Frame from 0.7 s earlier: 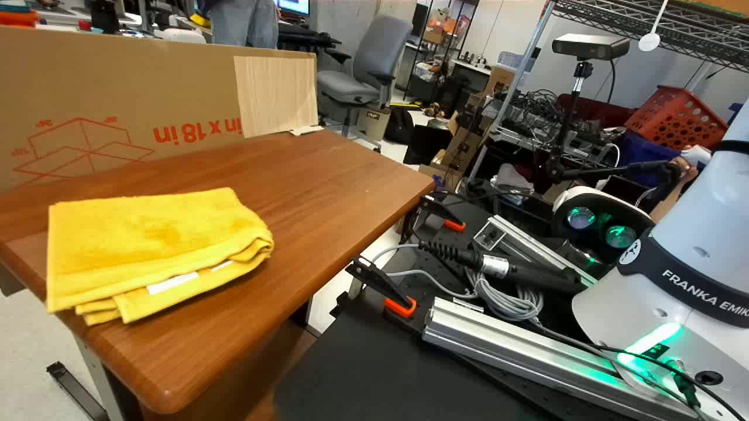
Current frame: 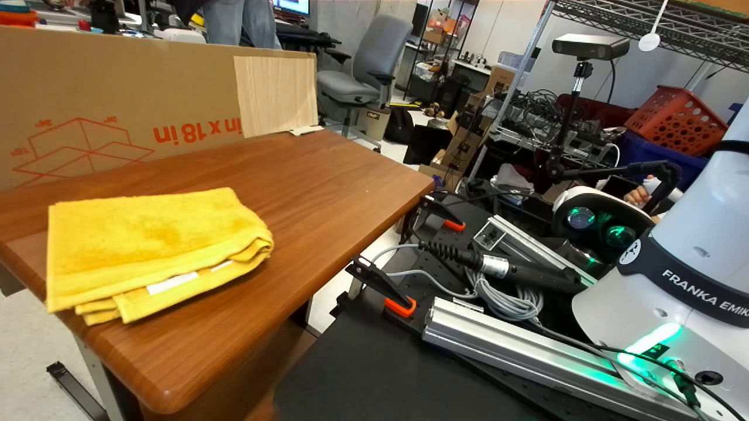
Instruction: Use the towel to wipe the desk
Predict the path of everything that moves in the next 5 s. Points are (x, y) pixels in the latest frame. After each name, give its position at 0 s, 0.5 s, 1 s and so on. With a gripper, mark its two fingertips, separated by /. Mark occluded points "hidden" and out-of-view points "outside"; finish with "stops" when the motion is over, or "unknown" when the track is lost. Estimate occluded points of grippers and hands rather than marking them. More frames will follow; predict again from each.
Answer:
yellow folded towel: (153, 249) (153, 249) (153, 249) (153, 249) (153, 249) (153, 249) (151, 242) (211, 213) (228, 200) (245, 187) (262, 174)
gripper: outside outside (337, 22)/(303, 5) (318, 35)/(277, 18) (251, 118)/(185, 119) (232, 199)/(166, 225) (211, 232)/(141, 263) (278, 184)/(225, 201) (299, 169)/(250, 181) (289, 170)/(239, 181) (276, 185)/(226, 197)

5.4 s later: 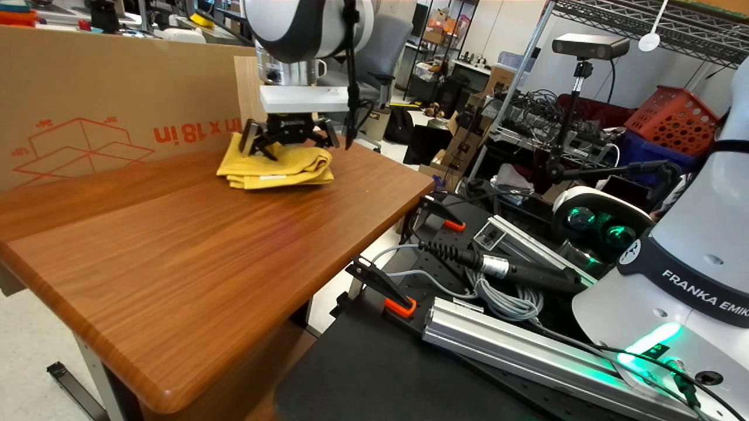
yellow folded towel: (276, 164) (324, 156) (334, 174) (316, 207) (237, 233) (156, 215) (188, 182) (293, 166) (377, 174) (417, 177) (406, 175)
gripper: (315, 168)/(272, 173) (365, 159)/(328, 161) (372, 176)/(333, 183) (350, 196)/(309, 214) (284, 209)/(239, 243) (203, 190)/(140, 221) (228, 164)/(174, 184) (331, 155)/(292, 170) (414, 166)/(380, 179) (450, 168)/(418, 180) (428, 167)/(396, 176)

